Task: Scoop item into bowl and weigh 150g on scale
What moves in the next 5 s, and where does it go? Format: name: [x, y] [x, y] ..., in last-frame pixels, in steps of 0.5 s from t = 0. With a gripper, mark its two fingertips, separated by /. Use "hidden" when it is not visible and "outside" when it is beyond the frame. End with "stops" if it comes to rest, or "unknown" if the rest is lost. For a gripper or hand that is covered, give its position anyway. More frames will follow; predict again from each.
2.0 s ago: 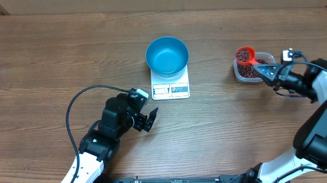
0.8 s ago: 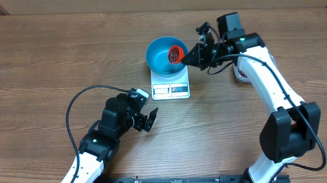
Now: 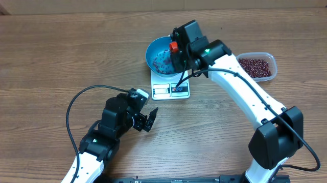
red measuring scoop: [174, 49] hidden hidden [239, 41] [251, 53] [248, 66] [248, 65] [248, 65] [249, 65] [250, 67] [250, 69]
robot's right gripper: [179, 60]/[179, 60] [179, 60]/[179, 60] [178, 61]/[178, 61] [230, 54]/[230, 54] [260, 63]/[260, 63] [252, 73]/[252, 73] [250, 69]/[250, 69] [250, 66]/[250, 66] [251, 64]/[251, 64] [252, 61]/[252, 61] [252, 65]/[252, 65]

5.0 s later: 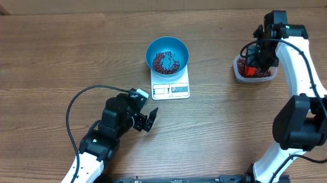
red measuring scoop: [250, 69] [260, 68] [264, 68] [256, 68] [251, 67] [249, 67] [255, 66] [258, 65] [259, 64] [243, 59] [222, 53]
robot's right gripper: [252, 65]/[252, 65] [261, 64]/[261, 64] [265, 66]/[265, 66] [258, 68]/[258, 68] [251, 68]/[251, 68] [247, 72]/[247, 72] [256, 71]/[256, 71] [266, 71]/[267, 71] [265, 71]/[265, 71] [256, 68]/[256, 68] [229, 62]/[229, 62]

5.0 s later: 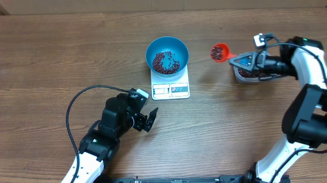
red measuring scoop: [222, 53] [192, 49] [185, 50] [178, 51] [172, 52] [170, 51] hidden [195, 40] [255, 46] hidden hidden
robot's right gripper: [229, 62]/[229, 62] [200, 56]/[200, 56] [182, 58]/[182, 58] [179, 61]/[179, 61] [178, 62]/[178, 62] [177, 61]/[177, 61] [176, 60]/[176, 60] [203, 46]/[203, 46] [265, 54]/[265, 54] [264, 71]/[264, 71] [268, 72]/[268, 72]

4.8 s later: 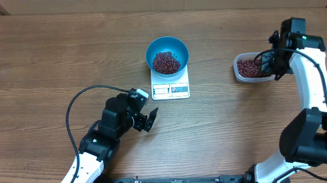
red measuring scoop: hidden hidden hidden hidden hidden [253, 66] [250, 65] [253, 67] [257, 66] [255, 62] [242, 58]
robot's right gripper: [268, 71]/[268, 71] [267, 74]/[267, 74] [258, 75]/[258, 75] [251, 76]/[251, 76] [257, 74]/[257, 74] [253, 75]/[253, 75] [249, 74]/[249, 74] [250, 74]/[250, 74] [258, 75]/[258, 75] [261, 77]/[261, 77] [245, 67]/[245, 67]

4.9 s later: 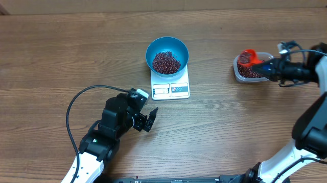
red measuring scoop: [249, 59] [212, 56] [175, 52] [174, 54] hidden hidden hidden [261, 49] [258, 67] [254, 68] [246, 67]
robot's right gripper: [252, 69]/[252, 69] [213, 61]/[213, 61] [182, 61]/[182, 61] [179, 62]/[179, 62] [180, 59]/[180, 59] [181, 57]/[181, 57] [199, 49]/[199, 49] [259, 55]/[259, 55] [259, 74]/[259, 74] [253, 78]/[253, 78] [243, 78]/[243, 78]

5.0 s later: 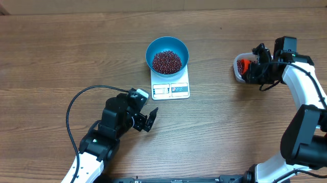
red measuring scoop: [246, 67] [252, 66] [259, 65] [259, 63] [239, 57] [209, 52] [181, 50] [172, 48] [170, 48] hidden [216, 39]
robot's right gripper: [243, 78]/[243, 78] [248, 77]/[248, 77] [258, 74]/[258, 74] [260, 74]/[260, 74] [245, 70]/[245, 70] [205, 57]/[205, 57] [181, 59]/[181, 59] [177, 60]/[177, 60] [177, 57]/[177, 57] [178, 55]/[178, 55] [225, 46]/[225, 46]

